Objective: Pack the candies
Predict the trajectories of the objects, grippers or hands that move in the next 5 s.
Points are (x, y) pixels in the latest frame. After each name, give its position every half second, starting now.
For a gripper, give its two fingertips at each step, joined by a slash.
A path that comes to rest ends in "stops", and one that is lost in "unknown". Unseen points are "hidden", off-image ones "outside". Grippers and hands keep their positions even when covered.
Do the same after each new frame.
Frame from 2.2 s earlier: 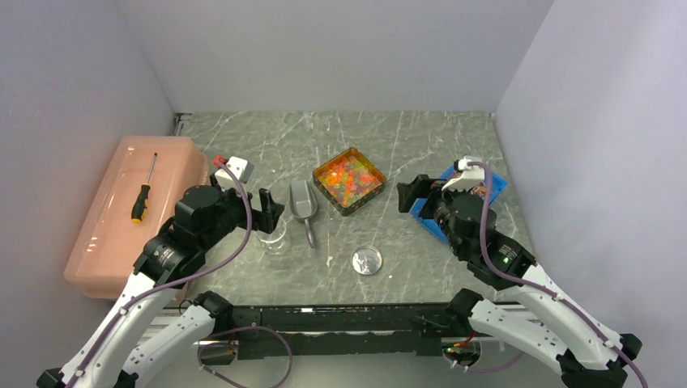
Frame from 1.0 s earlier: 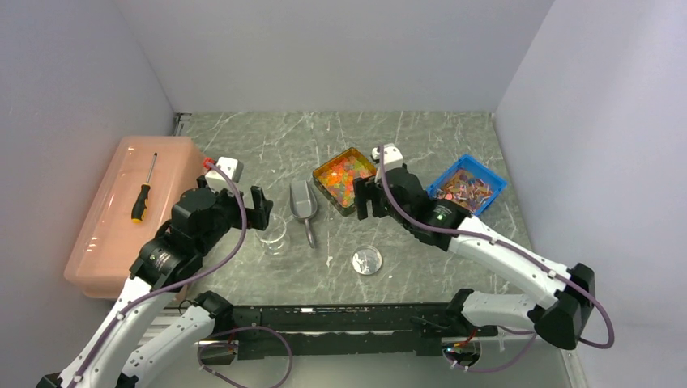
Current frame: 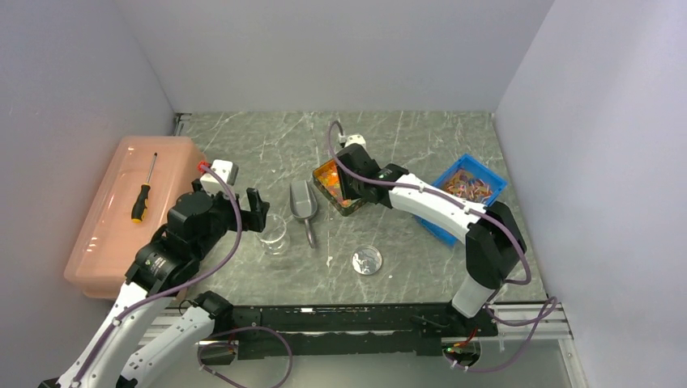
blue candy bin: (459, 199) (459, 199) (459, 199) (459, 199) (459, 199) (459, 199) (461, 200) (451, 197) (436, 191) (420, 181) (420, 180)
robot's right gripper: (346, 190)/(355, 188) (391, 169)/(407, 172) (428, 171)/(442, 178) (444, 173)/(455, 182) (440, 177)/(449, 184) (437, 182)/(442, 186) (437, 184)/(439, 185) (429, 183)/(432, 185) (406, 184)/(409, 184) (393, 179)/(396, 179) (387, 170)/(397, 170)

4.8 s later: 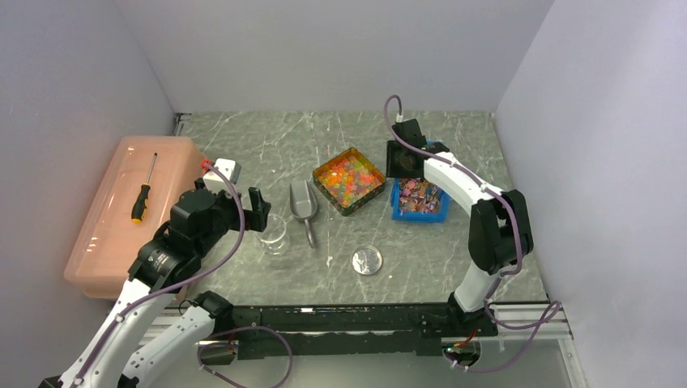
clear jar: (274, 234) (274, 234) (274, 234) (274, 234) (274, 234) (274, 234) (274, 234) (276, 237) (280, 245) (293, 258) (313, 260)
robot's left gripper: (235, 197)/(269, 203) (235, 197)/(269, 203) (228, 197)/(263, 201) (210, 199)/(247, 197) (192, 203)/(229, 198) stops
robot's right gripper: (388, 174)/(397, 175) (373, 156)/(385, 155) (336, 175)/(347, 172) (295, 201)/(306, 196) (276, 213)/(286, 207) (281, 223)/(290, 218) (280, 220)/(284, 218) (285, 223)/(285, 223) (291, 230)/(291, 230) (307, 246)/(307, 246) (329, 251)/(329, 251)

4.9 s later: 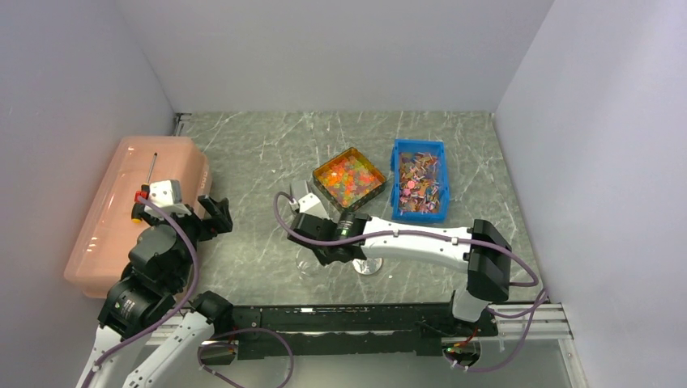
clear jar: (311, 260) (330, 260) (351, 252) (350, 247) (350, 241) stops
round silver lid: (367, 260) (368, 260) (380, 257) stops
robot's right gripper: (326, 251)/(327, 251) (345, 253)/(345, 253) (366, 245)/(366, 245) (367, 238)/(367, 238) (360, 235)/(366, 233) (347, 215)/(358, 212) (322, 208)/(340, 202) (304, 218)/(322, 211) (298, 225)/(315, 220) (299, 229)/(313, 225) (302, 229)/(311, 226)

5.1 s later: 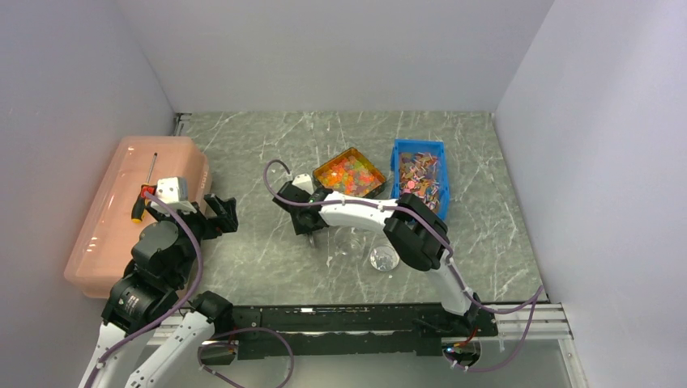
metal scoop: (306, 210) (306, 210) (306, 213) (306, 218) (310, 222) (312, 232) (315, 235) (316, 233) (317, 233) (317, 235) (326, 237)
robot's left gripper: (197, 202)/(233, 197) (197, 202)/(233, 197) (197, 202)/(233, 197) (200, 201)/(236, 197) (218, 199)/(253, 198) (240, 202)/(273, 206) (251, 201)/(281, 210) (262, 203)/(288, 213) (265, 204)/(290, 214) (267, 205)/(293, 217) (279, 213)/(300, 225)
robot's right gripper: (303, 229)/(311, 227) (306, 228)/(311, 227) (308, 228)/(313, 226) (314, 231)/(318, 228) (321, 233)/(326, 230) (329, 250)/(332, 246) (329, 249)/(332, 244) (330, 244)/(334, 239) (332, 244)/(335, 239) (330, 246)/(334, 241) (343, 249)/(346, 243)

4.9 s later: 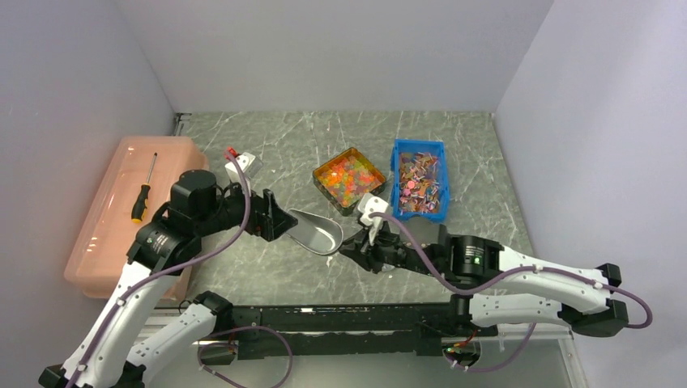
metal scoop: (325, 237) (326, 241) (322, 247) (319, 247) (316, 248) (313, 248) (313, 248) (313, 244) stops
robot's left gripper: (275, 206)/(297, 220) (291, 224)/(305, 231) (294, 230)/(300, 232) (292, 231)/(292, 231) (291, 230)/(291, 230) (290, 229)/(290, 229) (290, 230)/(290, 230) (288, 226)/(288, 226) stops
robot's right gripper: (340, 249)/(343, 243) (345, 253)/(347, 247) (342, 257)/(344, 251) (339, 257)/(341, 251) (338, 262)/(345, 243) (334, 266)/(339, 248) (330, 268)/(336, 248) (333, 265)/(340, 245) (330, 263)/(337, 247) (328, 255)/(332, 245) (328, 255)/(330, 248)

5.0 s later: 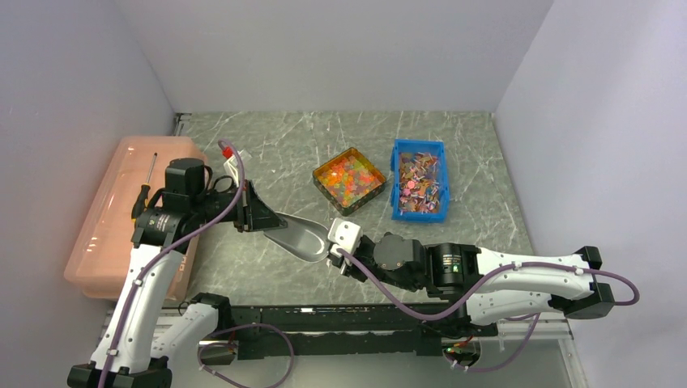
metal scoop: (309, 240) (309, 244) (313, 244) (336, 223) (377, 211) (416, 210) (433, 210) (425, 210) (425, 211) (424, 213) (421, 205)
robot's left gripper: (287, 223)/(287, 223) (287, 224)/(287, 225) (282, 219)/(288, 220) (255, 206)/(277, 209) (249, 202)/(276, 210) (261, 208)/(287, 222) (267, 214)/(293, 233) (273, 220)/(298, 236) stops
robot's right gripper: (328, 255)/(330, 248) (329, 255)/(331, 249) (332, 259)/(335, 252) (351, 239)/(355, 233) (388, 224)/(394, 221) (422, 227)/(428, 227) (432, 229)/(438, 229) (427, 222)/(433, 222) (427, 224)/(432, 225) (425, 225)/(430, 226) (423, 219)/(428, 219)

